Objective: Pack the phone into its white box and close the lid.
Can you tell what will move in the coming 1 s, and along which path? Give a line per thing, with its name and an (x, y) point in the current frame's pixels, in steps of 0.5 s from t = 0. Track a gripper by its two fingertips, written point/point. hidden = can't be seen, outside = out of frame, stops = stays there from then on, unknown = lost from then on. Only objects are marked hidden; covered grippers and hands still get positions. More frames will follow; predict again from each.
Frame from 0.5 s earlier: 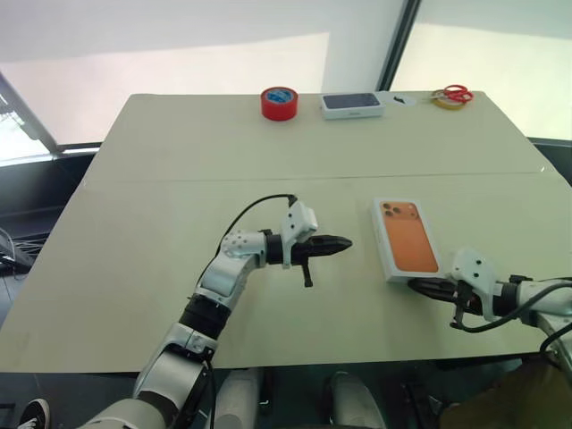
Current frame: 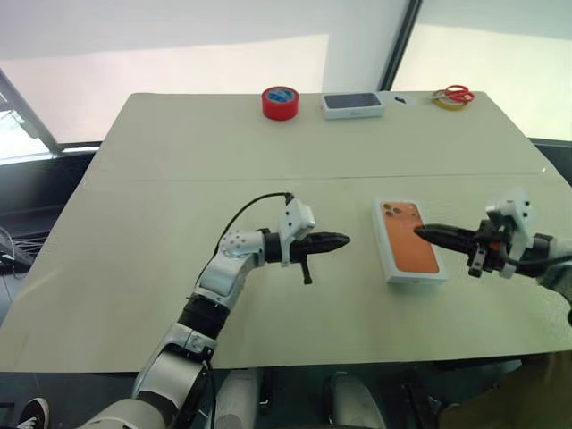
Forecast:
left gripper: (350, 239)/(350, 240) (307, 228)/(313, 239) (264, 220)/(275, 240)
right gripper: (414, 231)/(416, 229) (404, 239)/(415, 223) (396, 258)/(416, 229)

